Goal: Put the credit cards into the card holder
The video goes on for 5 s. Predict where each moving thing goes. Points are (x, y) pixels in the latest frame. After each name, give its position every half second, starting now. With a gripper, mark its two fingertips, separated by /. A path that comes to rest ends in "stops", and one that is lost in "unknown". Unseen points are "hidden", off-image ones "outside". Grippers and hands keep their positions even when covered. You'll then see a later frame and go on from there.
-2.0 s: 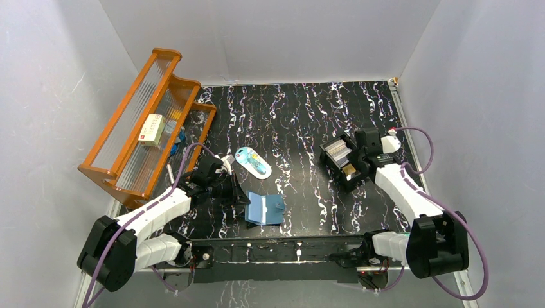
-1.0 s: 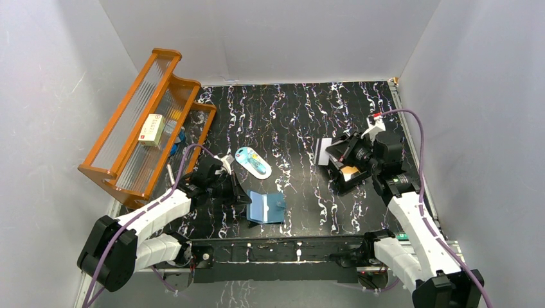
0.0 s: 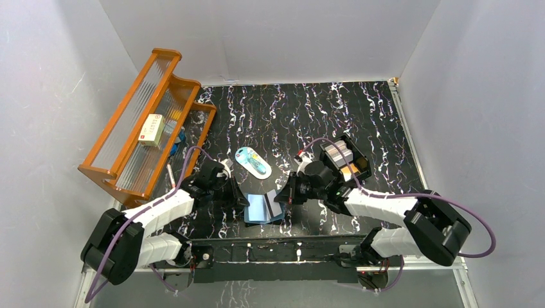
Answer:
grey card with black stripe: (274, 203) (273, 204) (272, 205) (271, 206) (270, 208) (270, 207) (271, 206) (272, 206) (272, 209) (268, 210) (266, 212)

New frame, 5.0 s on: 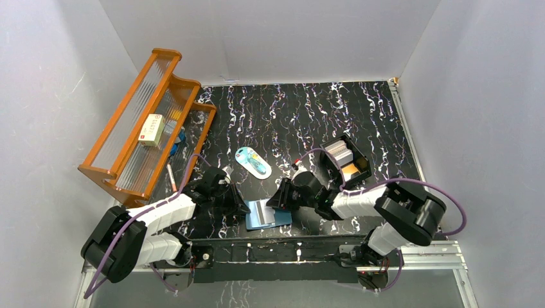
robot's left gripper: (249, 211)/(250, 211) (249, 211)/(250, 211) (250, 211)/(251, 210) (250, 210)/(251, 210) (250, 211)/(251, 210) (249, 209)/(252, 208) (255, 205)/(258, 204) (258, 203)/(259, 203) stops

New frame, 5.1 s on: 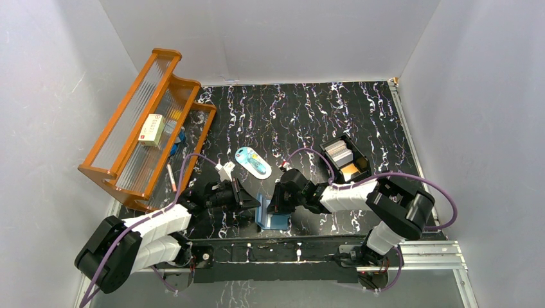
robot's right gripper: (266, 211)/(267, 211) (266, 211)/(267, 211) (266, 211)/(267, 211) (266, 211)/(266, 211) (267, 204)/(273, 204) (269, 201)/(275, 202) (271, 204)/(278, 205) (291, 174)/(300, 176) (329, 148)/(339, 155) (339, 146)/(349, 156) (338, 146)/(347, 158)

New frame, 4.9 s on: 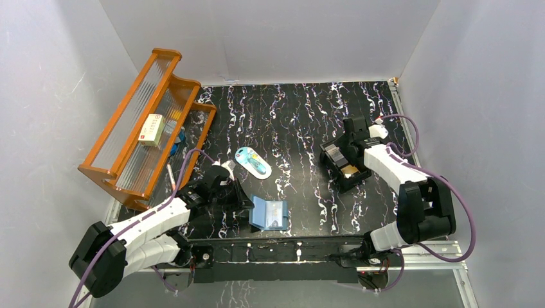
silver patterned card: hidden hidden hidden (341, 157) (341, 157) (341, 156) (342, 156) (343, 156) (345, 157) (324, 172) (288, 197)
robot's right gripper: (339, 146)/(349, 157) (338, 147)/(347, 159) (342, 152)/(345, 157) (340, 149)/(348, 160) (340, 150)/(346, 159) (343, 152)/(345, 155) (345, 153)/(347, 155) (347, 157)/(348, 159) (351, 157)/(351, 157) (345, 155)/(345, 155) (313, 168)/(313, 168)

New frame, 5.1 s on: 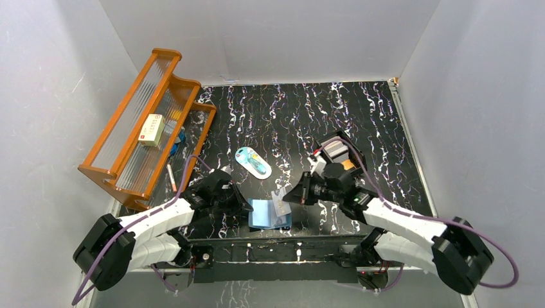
silver patterned card: (280, 203) (278, 212) (276, 212) (274, 213) (273, 213) (277, 210) (276, 211) (276, 212) stops
robot's right gripper: (284, 197)/(284, 197) (280, 208)/(280, 208) (277, 208)/(277, 208) (275, 210)/(275, 210) (276, 208)/(276, 208) (279, 205)/(279, 205) (278, 207)/(278, 207) (279, 210)/(279, 210) (278, 212)/(278, 212) (275, 211)/(278, 212) (277, 208)/(283, 209)

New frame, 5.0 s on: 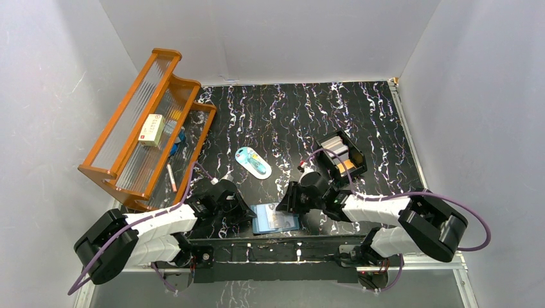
robot's right gripper: (277, 208)/(283, 208) (273, 211)/(279, 212) (270, 211)/(275, 212) (270, 205)/(276, 205) (305, 151)/(313, 155) (339, 140)/(347, 148) (337, 140)/(345, 149) (337, 145)/(345, 155) (339, 147)/(342, 151) (342, 149)/(343, 150) (345, 152)/(345, 152)

